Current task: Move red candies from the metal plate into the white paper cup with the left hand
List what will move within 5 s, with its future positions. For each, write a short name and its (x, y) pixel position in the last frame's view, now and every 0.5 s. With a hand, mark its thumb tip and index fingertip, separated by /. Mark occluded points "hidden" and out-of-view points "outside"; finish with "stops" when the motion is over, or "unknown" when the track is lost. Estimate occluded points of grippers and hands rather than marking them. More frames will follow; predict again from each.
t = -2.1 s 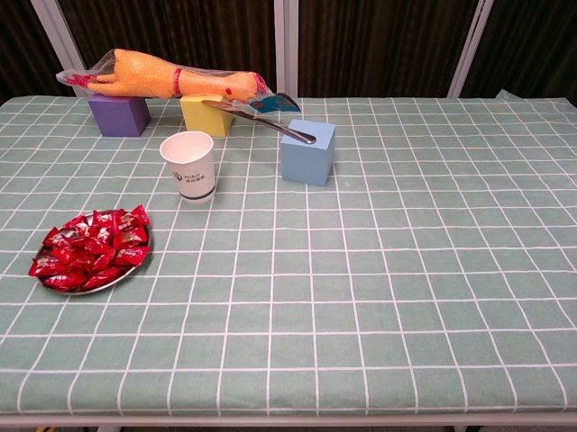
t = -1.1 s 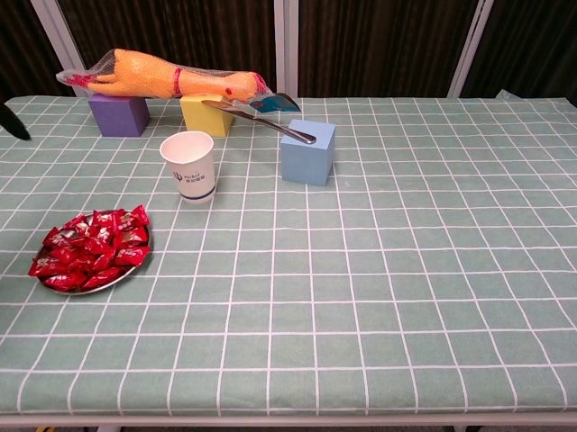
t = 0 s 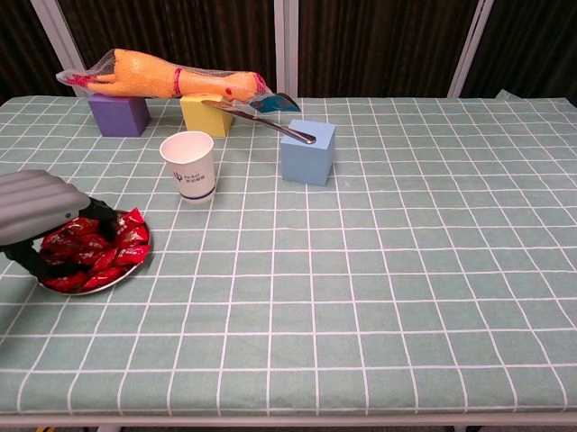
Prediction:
red wrapped candy: (96, 248) (107, 239) (144, 170) (181, 138) (187, 142) (189, 144) hidden hidden hidden hidden hidden
red wrapped candy: (91, 237) (90, 219) (125, 145) (166, 113) (179, 122) (185, 129) hidden hidden hidden hidden hidden
red wrapped candy: (85, 257) (76, 238) (113, 164) (156, 130) (166, 133) (168, 135) hidden hidden hidden hidden hidden
red wrapped candy: (78, 227) (79, 231) (82, 236) (82, 237) stops
red wrapped candy: (61, 252) (55, 251) (57, 247) (58, 247) (58, 247) (58, 247) (58, 247) (58, 247) (57, 247) (53, 247) (43, 244)
left robot hand: (78, 267)/(111, 239) (90, 248)/(109, 225) (131, 175)/(144, 153) (170, 139)/(182, 121) (177, 141)/(191, 131) (177, 134)/(201, 128) (119, 164)/(162, 132) (43, 238)/(98, 182) (46, 262)/(99, 217) (51, 260)/(88, 228) (57, 258)/(76, 239)

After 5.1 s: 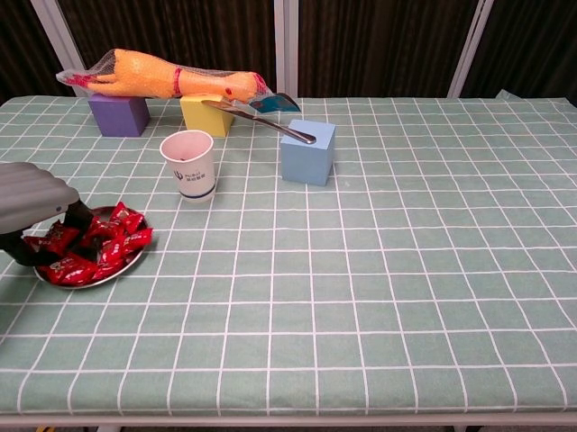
red wrapped candy: (61, 237) (96, 192) (170, 112) (183, 126) (188, 125) hidden hidden hidden hidden hidden hidden
red wrapped candy: (96, 226) (94, 225) (93, 223) (93, 223) (93, 223) (93, 223) (93, 223) (92, 222) (86, 224) (78, 231) (100, 176)
red wrapped candy: (110, 251) (110, 251) (110, 251) (110, 251) (110, 251) (110, 251) (110, 251) (110, 251) (101, 253) (99, 251) (94, 255)
red wrapped candy: (80, 241) (78, 239) (85, 243) (85, 243) (85, 243) (85, 243) (85, 243) (86, 239) (82, 236) (80, 230) (81, 229)
red wrapped candy: (41, 244) (52, 219) (61, 241) stops
left robot hand: (58, 257)/(74, 241) (95, 206)/(109, 189) (170, 126)/(183, 107) (181, 137)/(195, 124) (182, 132)/(199, 129) (144, 133)/(177, 99) (90, 219)/(128, 179) (82, 255)/(122, 220) (83, 256)/(107, 234) (89, 247)/(102, 232) (113, 187)/(120, 180)

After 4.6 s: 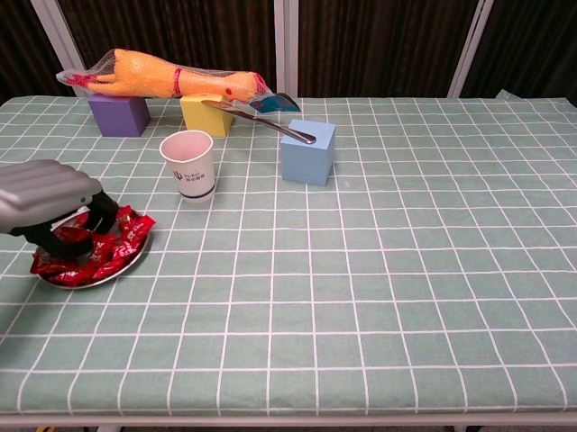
red wrapped candy: (77, 233) (106, 162) (169, 120) hidden hidden hidden hidden hidden hidden hidden hidden
red wrapped candy: (99, 251) (93, 256) (93, 256) (93, 256) (93, 256) (93, 256) (90, 252) (88, 254) (86, 256) (82, 252) (90, 218)
red wrapped candy: (79, 229) (81, 229) (81, 229) (81, 229) (81, 229) (79, 232) (73, 233) (63, 233) (55, 232) (53, 228) (54, 223)
red wrapped candy: (63, 239) (64, 242) (64, 242) (64, 242) (64, 242) (64, 243) (61, 244) (58, 248) stops
left robot hand: (90, 245)/(102, 231) (118, 173)/(124, 167) (182, 129)/(189, 125) (179, 139)/(207, 123) (85, 205)/(126, 167) (50, 258)/(94, 216) (50, 267)/(91, 229) (56, 270)/(87, 239) (61, 269)/(81, 246) (62, 256)/(72, 242) (72, 220)/(80, 209)

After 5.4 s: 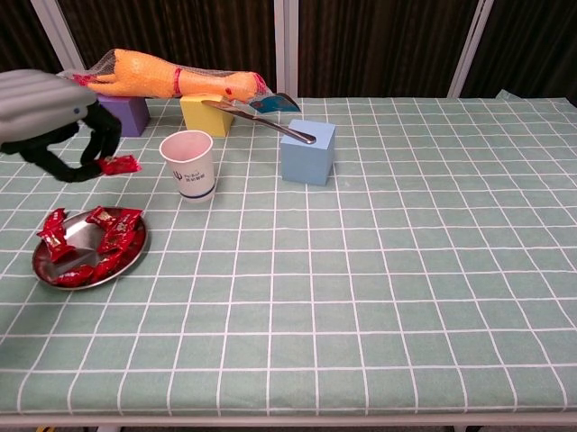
red wrapped candy: (118, 166) (185, 133) (170, 146) (171, 146) (170, 146) (170, 146) (170, 146) (170, 146) (170, 146) (171, 148) (172, 151)
red wrapped candy: (54, 222) (54, 222) (54, 222) (54, 222) (54, 222) (54, 221) (53, 219) (49, 209) (78, 164) (142, 121) (178, 135)
left robot hand: (99, 169)/(105, 158) (169, 134)/(175, 124) (170, 142)/(186, 131) (117, 154)/(141, 127) (46, 198)/(76, 168) (43, 227)/(72, 204) (45, 229)/(65, 213) (48, 220)/(56, 207) (84, 174)/(83, 161) (147, 131)/(148, 117) (174, 139)/(184, 124)

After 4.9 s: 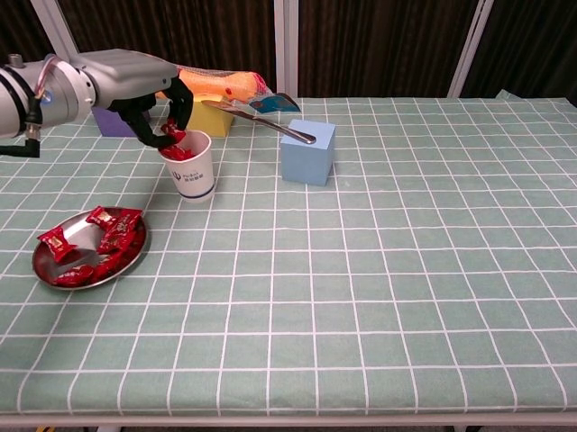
red wrapped candy: (173, 132) (198, 146) stops
red wrapped candy: (57, 244) (57, 244) (57, 244) (57, 244) (59, 242) (61, 238) (65, 218) (121, 167) (179, 133) (188, 142) (188, 142)
left robot hand: (174, 139)/(180, 128) (174, 135)/(199, 111) (84, 175)/(110, 149) (69, 237)/(99, 214) (59, 251)/(86, 228) (58, 255)/(76, 236) (71, 234)/(80, 223) (131, 180)/(135, 173) (182, 142)/(192, 133) (157, 128)/(180, 106) (118, 105)/(146, 67)

